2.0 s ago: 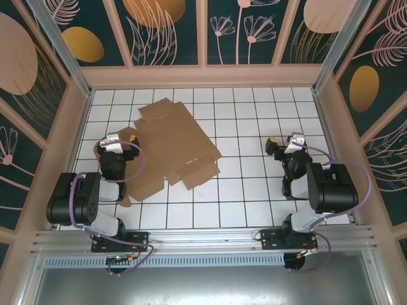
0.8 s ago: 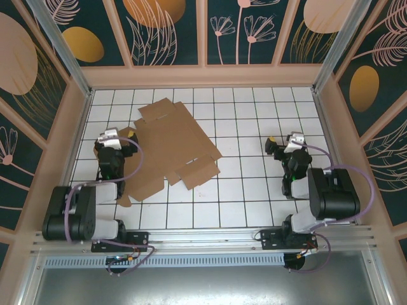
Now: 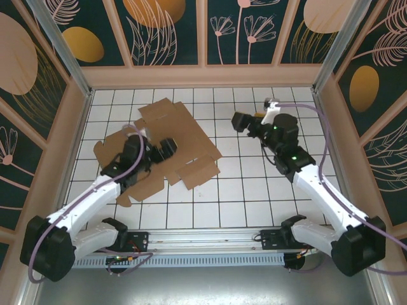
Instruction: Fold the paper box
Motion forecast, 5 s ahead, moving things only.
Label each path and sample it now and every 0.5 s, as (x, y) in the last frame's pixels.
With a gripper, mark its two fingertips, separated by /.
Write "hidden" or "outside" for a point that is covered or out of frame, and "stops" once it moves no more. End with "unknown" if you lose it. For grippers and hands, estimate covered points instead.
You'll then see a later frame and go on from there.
flat brown cardboard box: (158, 151) (158, 151) (158, 151) (159, 149) (163, 146) (170, 140) (181, 131) (190, 124) (191, 123) (209, 106) (226, 88)
robot's left gripper: (156, 152)/(173, 143) (173, 182)/(184, 170) (179, 183)/(189, 171) (186, 180)/(193, 172) (190, 175)/(191, 174) (193, 164)/(194, 163) (185, 166)/(195, 158) (199, 133)/(219, 143) (201, 134)/(214, 151) (211, 135)/(213, 139) (214, 130)/(214, 130)
robot's right gripper: (236, 113)/(255, 115) (208, 160)/(213, 161) (207, 166)/(210, 166) (206, 166)/(208, 166) (221, 145)/(228, 149) (225, 153)/(229, 161) (224, 150)/(224, 150) (234, 140)/(234, 140) (236, 135)/(236, 135) (236, 131)/(236, 132) (242, 115)/(245, 124)

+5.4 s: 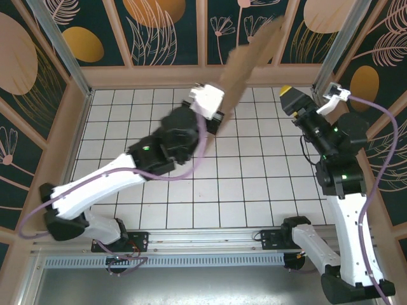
flat brown cardboard box: (240, 74) (250, 110) (228, 155) (224, 154) (220, 150) (220, 150) (221, 149) (216, 147) (206, 153) stops
robot's left gripper: (215, 93)/(216, 93) (184, 112)/(184, 112) (174, 151)/(174, 150) (167, 157)/(172, 152) (172, 128)/(176, 126) (196, 133)/(196, 133) (194, 140)/(194, 140) (189, 143)/(190, 143) (193, 133)/(193, 133) (198, 136)/(198, 136) (193, 140)/(193, 139)
robot's right gripper: (283, 87)/(290, 94) (249, 111)/(262, 115) (240, 149)/(240, 149) (240, 160)/(240, 160) (236, 155)/(236, 155) (238, 158)/(238, 158) (245, 166)/(245, 167) (246, 157)/(246, 157) (221, 179)/(222, 179) (216, 162)/(219, 163) (229, 164)/(230, 164)

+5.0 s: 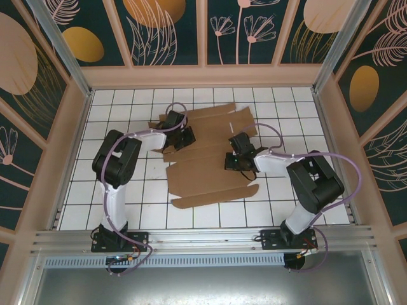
robot's left gripper: (193, 139)/(193, 139) (195, 135)/(195, 135) (196, 129)/(196, 129) (196, 135)/(196, 134) (196, 134)/(196, 134) (196, 134)/(196, 134) (200, 136)/(200, 136) (170, 111)/(180, 106) (161, 125)/(172, 122) (175, 126)/(181, 124) (181, 127)/(188, 124)
robot's right gripper: (229, 164)/(230, 164) (216, 171)/(219, 172) (253, 127)/(264, 133) (254, 137)/(261, 141) (244, 129)/(246, 129) (250, 134)/(256, 134) (236, 118)/(240, 118) (229, 141)/(229, 141) stops

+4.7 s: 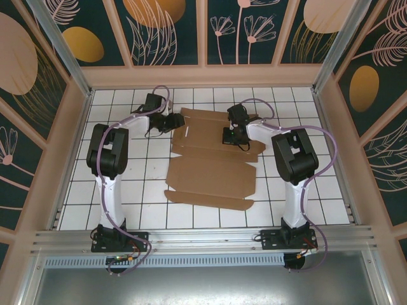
robot's left gripper: (177, 126)/(184, 123) (180, 128)/(188, 125) (172, 108)/(181, 104) (167, 148)/(178, 144) (181, 151)/(192, 148) (183, 148)/(194, 146) (206, 132)/(215, 129) (204, 138)/(212, 135) stops
robot's right gripper: (228, 141)/(228, 141) (227, 141)/(228, 141) (227, 141)/(227, 141) (227, 141)/(227, 141) (226, 141)/(227, 141) (226, 141)/(227, 141) (228, 142)/(228, 142) (243, 140)/(250, 142) (250, 162)/(261, 167) (246, 155)/(256, 159) (234, 154)/(243, 157)

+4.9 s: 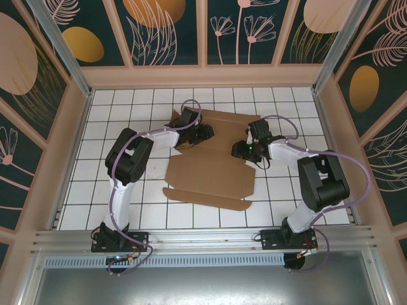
robot's left gripper: (205, 137)/(212, 134) (205, 137)/(212, 134) (205, 137)/(211, 134) (204, 137)/(211, 134) (205, 137)/(211, 134) (204, 136)/(211, 133) (203, 135)/(210, 131) (180, 91)/(191, 85) (175, 107)/(188, 103) (178, 109)/(190, 105) (183, 107)/(192, 102)
robot's right gripper: (234, 153)/(244, 156) (245, 121)/(255, 124) (250, 111)/(261, 115) (244, 111)/(254, 115) (233, 113)/(243, 116) (233, 113)/(241, 115) (229, 138)/(230, 138) stops

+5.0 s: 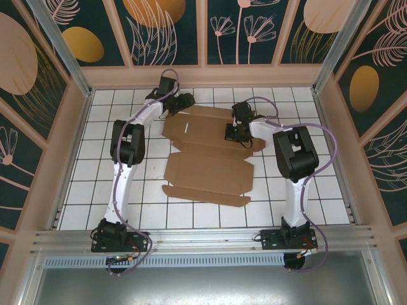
flat brown cardboard box: (212, 154) (211, 154) (211, 154) (209, 156) (209, 156) (206, 153) (202, 151) (198, 148) (197, 147) stops
robot's left gripper: (182, 107)/(192, 102) (192, 107)/(202, 102) (195, 109)/(204, 104) (206, 126)/(215, 121) (199, 153)/(207, 149) (190, 138)/(197, 134) (192, 128)/(200, 125) (186, 142)/(194, 138) stops
robot's right gripper: (229, 138)/(230, 138) (228, 137)/(229, 137) (227, 136)/(229, 137) (225, 138)/(231, 142) (225, 128)/(230, 129) (233, 139)/(237, 140) (221, 148)/(232, 150) (236, 127)/(249, 130) (235, 134)/(243, 136) (231, 135)/(236, 137) (231, 132)/(232, 132)

